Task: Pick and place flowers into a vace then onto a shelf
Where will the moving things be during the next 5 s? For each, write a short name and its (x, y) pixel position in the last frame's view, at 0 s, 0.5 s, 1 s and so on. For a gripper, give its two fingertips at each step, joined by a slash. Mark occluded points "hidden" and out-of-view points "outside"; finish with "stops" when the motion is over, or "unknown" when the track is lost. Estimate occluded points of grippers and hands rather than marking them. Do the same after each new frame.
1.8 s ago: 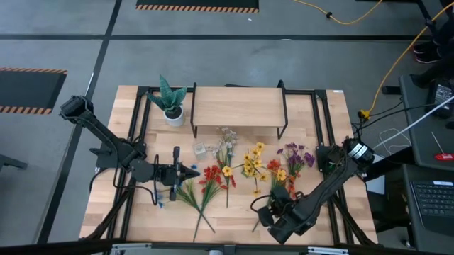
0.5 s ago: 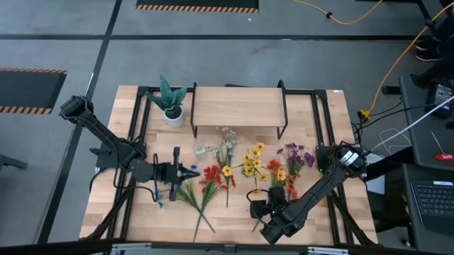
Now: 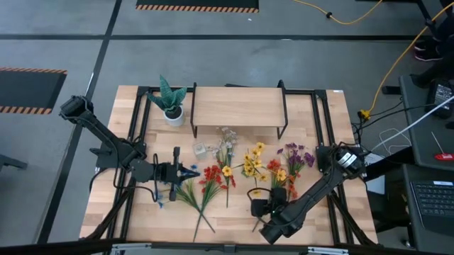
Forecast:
orange flower bunch: (275, 192) (276, 191) (277, 186) (282, 181) (286, 176) (286, 166) (284, 149) (280, 137) (273, 131) (265, 127) (265, 127)
robot's right gripper: (264, 203)/(274, 204) (265, 201)/(275, 202) (274, 194)/(281, 194) (287, 190)/(288, 190) (293, 187)/(294, 186) (295, 176)/(296, 175) (291, 163)/(292, 163) (293, 147)/(293, 146) (283, 149)/(284, 148) (274, 145)/(274, 144) (270, 137)/(270, 137)

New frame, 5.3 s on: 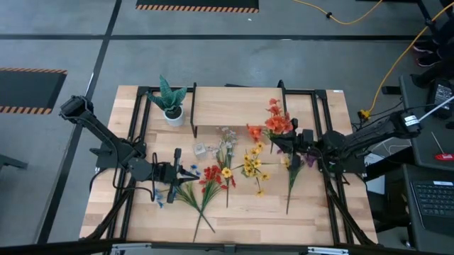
orange flower bunch: (272, 126) (263, 132) (262, 136) (260, 140) (260, 143) (260, 145) (253, 150) (245, 153) stops
robot's right gripper: (271, 138)/(271, 137) (262, 142)/(262, 142) (256, 146)/(256, 145) (257, 150)/(257, 149) (257, 151)/(257, 150) (258, 153)/(257, 152) (252, 155)/(252, 155) (247, 157)/(247, 156) (245, 158)/(245, 157) stops

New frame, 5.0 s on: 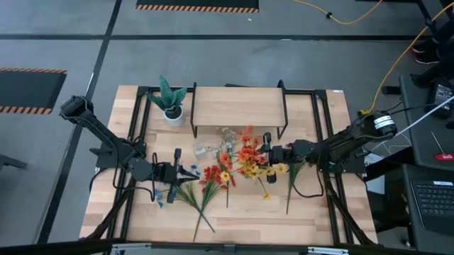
orange flower bunch: (244, 153) (240, 154) (240, 155) (237, 155) (234, 146) stops
yellow flower bunch: (253, 171) (253, 170) (253, 170) (251, 169) (247, 164) stops
robot's right gripper: (247, 161)/(247, 155) (249, 162)/(249, 156) (249, 161)/(249, 155) (250, 164)/(249, 158) (248, 157)/(248, 157) (249, 159)/(248, 157) (254, 158)/(254, 155) (260, 157)/(260, 155) (274, 165)/(274, 165) (292, 186)/(292, 185) (294, 185)/(294, 184)

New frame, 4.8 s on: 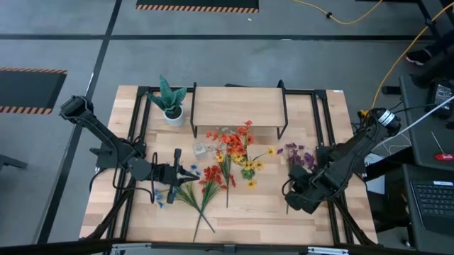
purple flower bunch: (294, 171) (294, 171) (294, 171) (293, 170) (293, 169) (293, 168) (288, 165) (282, 160) (277, 148) (264, 140) (261, 135)
robot's right gripper: (292, 187)/(293, 187) (293, 185)/(295, 183) (291, 187)/(298, 182) (289, 184)/(296, 180) (288, 181)/(295, 178) (288, 178)/(295, 176) (294, 177)/(295, 177) (288, 172)/(288, 172) (284, 164)/(284, 164) (274, 151)/(274, 151) (263, 148)/(263, 148)

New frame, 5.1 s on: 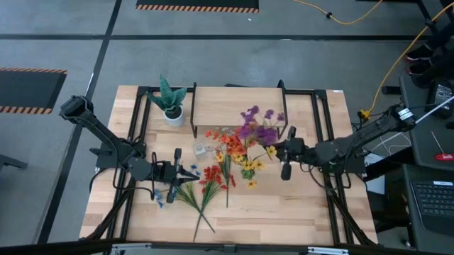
orange flower bunch: (234, 145) (234, 145) (234, 145) (234, 144) (236, 143) (238, 145) (241, 146) (241, 147) (242, 147) (244, 148) (246, 150)
purple flower bunch: (261, 134) (265, 139) (267, 144) (260, 147) (253, 154) (253, 157) (252, 161) (253, 166) stops
yellow flower bunch: (245, 161) (245, 162) (245, 163) (244, 164) (238, 163) (237, 160) (236, 156) (236, 156) stops
robot's right gripper: (264, 147)/(264, 147) (265, 157)/(265, 157) (256, 157)/(256, 157) (253, 160)/(253, 160) (250, 164)/(250, 164) (248, 167)/(248, 166) (248, 169)/(248, 165) (250, 175)/(249, 165) (249, 176)/(248, 166) (244, 175)/(244, 167) (244, 172)/(244, 171)

